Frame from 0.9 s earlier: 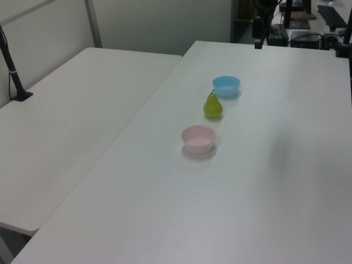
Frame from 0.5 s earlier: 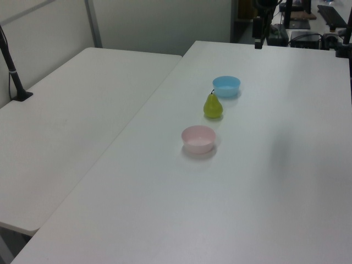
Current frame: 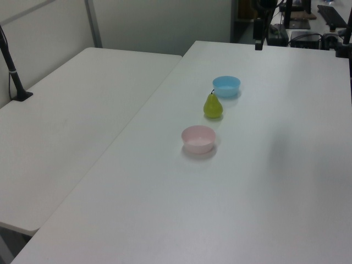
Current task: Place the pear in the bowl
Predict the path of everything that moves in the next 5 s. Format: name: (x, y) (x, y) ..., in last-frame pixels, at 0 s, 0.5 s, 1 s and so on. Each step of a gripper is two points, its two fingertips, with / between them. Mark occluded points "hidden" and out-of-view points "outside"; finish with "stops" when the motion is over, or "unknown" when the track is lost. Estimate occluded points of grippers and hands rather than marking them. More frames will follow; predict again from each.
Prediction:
green pear: (213, 107) (213, 107) (213, 107) (213, 107) (213, 107) (212, 105) (217, 85) (214, 89) (203, 112) (198, 130) (199, 136)
gripper: (264, 38)/(259, 50) (243, 48)/(238, 60) (222, 75)/(216, 87) (214, 94)/(208, 106) (214, 103)/(210, 114) (213, 103)/(210, 113) (218, 81)/(214, 90) (215, 83)/(210, 93) (202, 106)/(196, 117) (198, 127)/(192, 139) (200, 131)/(195, 145)

